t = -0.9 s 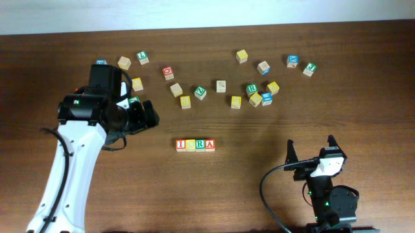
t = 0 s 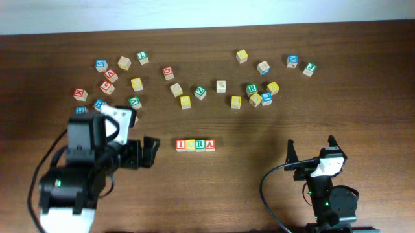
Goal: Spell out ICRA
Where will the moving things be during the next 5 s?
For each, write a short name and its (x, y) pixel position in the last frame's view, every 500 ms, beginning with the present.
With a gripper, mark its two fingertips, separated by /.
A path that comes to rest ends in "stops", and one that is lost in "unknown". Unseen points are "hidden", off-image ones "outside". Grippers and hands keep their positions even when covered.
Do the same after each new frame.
robot's left gripper: (121, 139)/(155, 143) (104, 165)/(141, 168) (109, 167)/(146, 171) (114, 151)/(150, 158) (101, 140)/(138, 141) (103, 149)/(138, 147) (98, 150)/(134, 147) stops

